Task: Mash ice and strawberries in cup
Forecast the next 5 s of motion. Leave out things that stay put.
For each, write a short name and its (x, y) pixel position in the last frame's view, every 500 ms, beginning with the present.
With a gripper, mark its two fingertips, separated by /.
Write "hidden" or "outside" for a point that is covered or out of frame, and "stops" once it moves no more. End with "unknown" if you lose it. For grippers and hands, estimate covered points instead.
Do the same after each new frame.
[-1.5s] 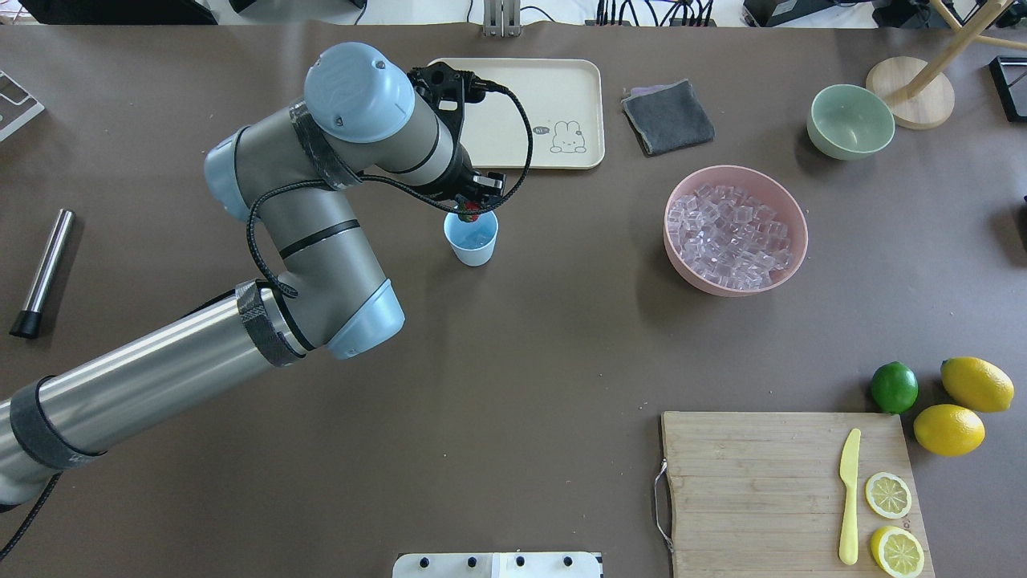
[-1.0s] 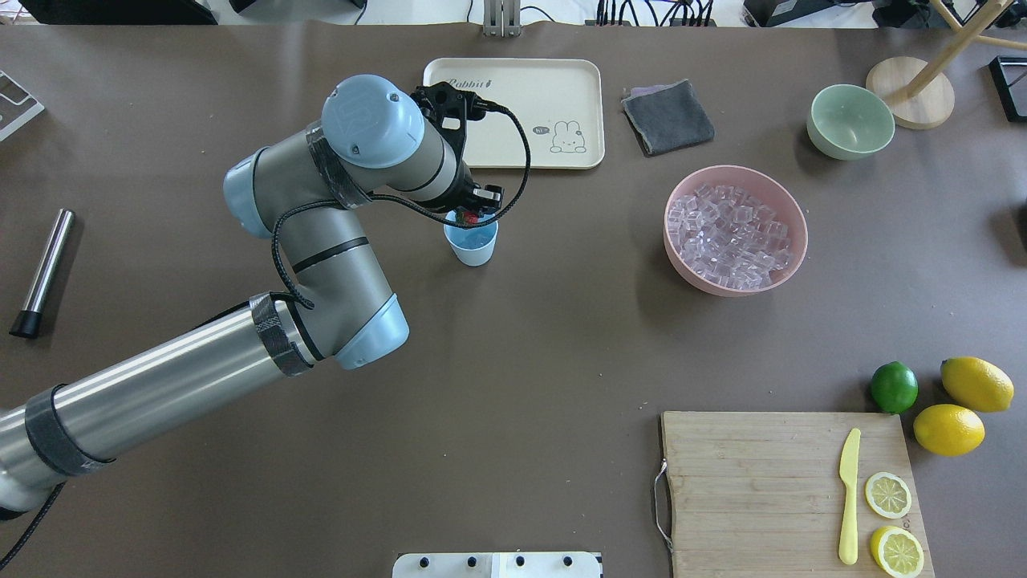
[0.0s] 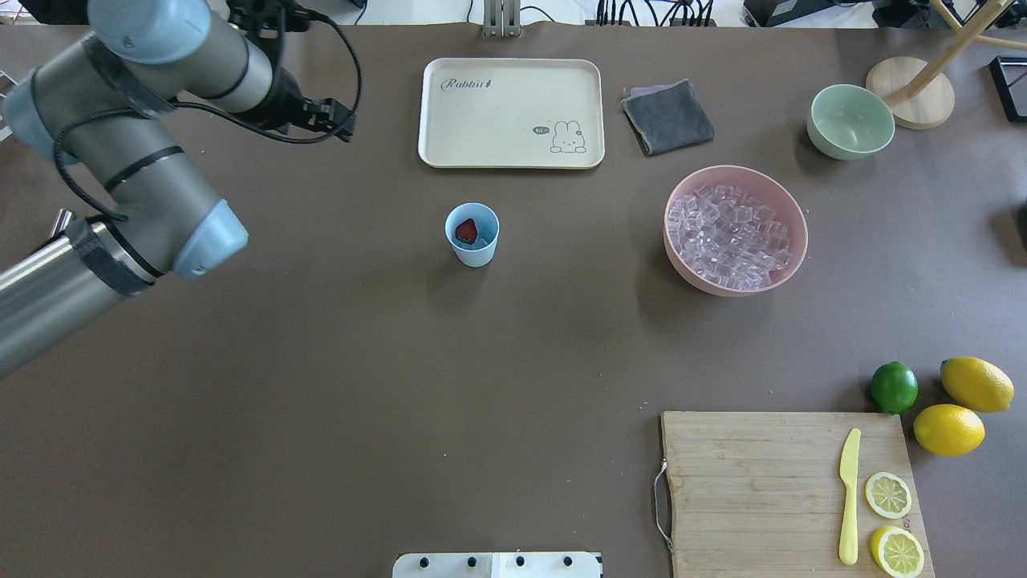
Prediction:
steel muddler with black tip: (45, 275) (45, 275) (45, 275) (45, 275) (45, 275) (45, 275) (63, 256) (86, 232) (110, 208) (237, 123) (407, 92)
robot's left gripper: (292, 129)/(349, 137) (105, 101)/(164, 101) (20, 158)/(80, 159) (5, 196)/(63, 197) (33, 211)/(87, 214) (54, 218)/(88, 221) (55, 224)/(81, 225) (61, 223)/(78, 224) (105, 173)/(122, 174) (240, 61)/(257, 61) (409, 16)/(428, 15)

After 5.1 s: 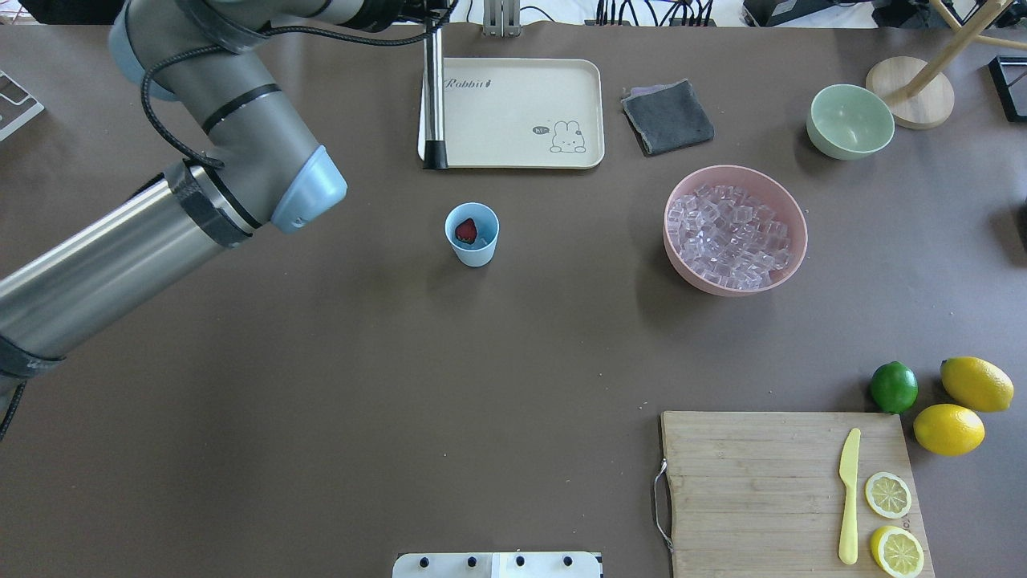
steel muddler with black tip: (435, 88) (450, 123) (465, 158) (469, 159) (469, 150) (469, 142) (471, 150) (474, 163) (476, 153) (468, 142) (468, 156)
robot's left gripper: (428, 19)/(448, 18) (459, 62)/(478, 62) (460, 101)/(478, 102) (469, 96)/(487, 97) (467, 74)/(485, 75) (459, 77)/(477, 78) (459, 95)/(476, 96) (460, 113)/(477, 115) (468, 91)/(486, 93) (456, 78)/(474, 80) (461, 105)/(479, 106)

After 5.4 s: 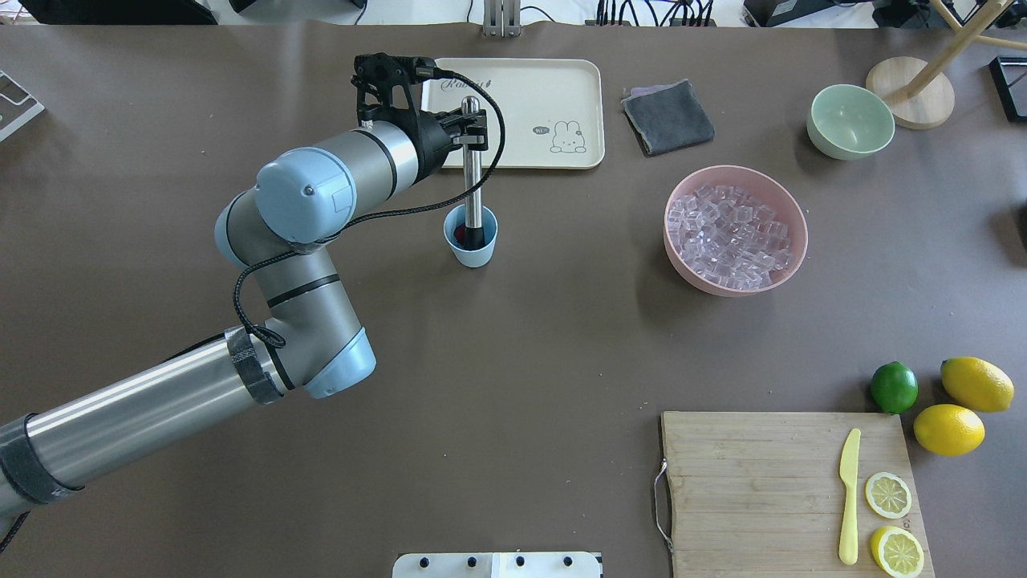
steel muddler with black tip: (472, 173) (473, 137) (377, 103) (192, 142) (74, 196) (29, 231) (56, 255) stops
robot's left gripper: (466, 117)/(484, 119) (467, 80)/(485, 82) (361, 23)/(378, 24) (188, 87)/(204, 88) (52, 153)/(69, 155) (47, 187)/(64, 190) (64, 198)/(84, 201) (33, 130)/(87, 128) outside/(16, 82) outside outside

